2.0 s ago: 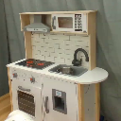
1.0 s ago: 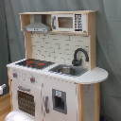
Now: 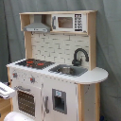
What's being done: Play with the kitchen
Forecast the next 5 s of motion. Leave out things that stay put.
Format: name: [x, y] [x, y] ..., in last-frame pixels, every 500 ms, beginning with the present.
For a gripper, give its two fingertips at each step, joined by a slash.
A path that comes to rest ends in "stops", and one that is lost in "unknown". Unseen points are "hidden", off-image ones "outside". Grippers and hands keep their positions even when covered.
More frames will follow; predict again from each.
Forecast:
gripper: [10, 82]/[17, 86] [13, 83]/[20, 86] [16, 81]/[24, 84] [20, 80]/[28, 82] [23, 79]/[31, 81] [25, 79]/[33, 81] [26, 79]/[35, 80] [26, 78]/[35, 79] [28, 78]/[36, 80] [32, 79]/[32, 79] [33, 79]/[33, 79]

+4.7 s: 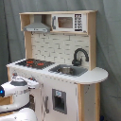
gripper: [33, 79]/[33, 79] [33, 79]/[33, 79] [33, 79]/[33, 79] [33, 79]/[33, 79] [33, 79]/[33, 79] [33, 79]/[33, 79] [32, 79]/[32, 79] [32, 79]/[32, 79] [31, 74]/[33, 84] [30, 74]/[32, 85] [26, 75]/[29, 86]

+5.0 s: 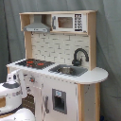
gripper: [26, 75]/[29, 86] [24, 76]/[27, 87] [22, 76]/[25, 87] [21, 77]/[23, 88] [16, 76]/[19, 87] [13, 73]/[17, 84] [12, 70]/[16, 81] [10, 65]/[15, 76] [9, 62]/[14, 72] [8, 58]/[14, 68] [8, 55]/[14, 65]

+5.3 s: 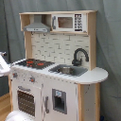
gripper: [7, 54]/[13, 62] [4, 52]/[11, 60] [1, 51]/[8, 57] outside/[6, 55] outside/[4, 52] outside/[4, 50] outside/[7, 46] [7, 40]/[14, 40] [15, 36]/[23, 37] [21, 34]/[29, 35] [26, 32]/[35, 33]

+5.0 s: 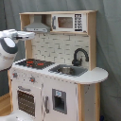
gripper: [26, 32]/[35, 33] [32, 31]/[41, 32] [39, 28]/[48, 29] [45, 27]/[54, 28] [49, 27]/[59, 28] [50, 27]/[60, 28] [50, 27]/[59, 28] [51, 27]/[60, 27] [51, 26]/[60, 27] [51, 26]/[59, 27] [54, 26]/[55, 26]

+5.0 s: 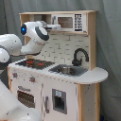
white toy microwave door: [69, 23] [68, 23] [68, 23] [67, 23] stops
gripper: [54, 26]/[55, 26] [55, 26]/[55, 26] [53, 26]/[53, 26] [52, 27]/[52, 27] [51, 27]/[51, 27] [48, 27]/[52, 28] [44, 25]/[54, 26] [40, 19]/[49, 19] [31, 13]/[40, 14] [24, 12]/[33, 14] [18, 11]/[28, 13]

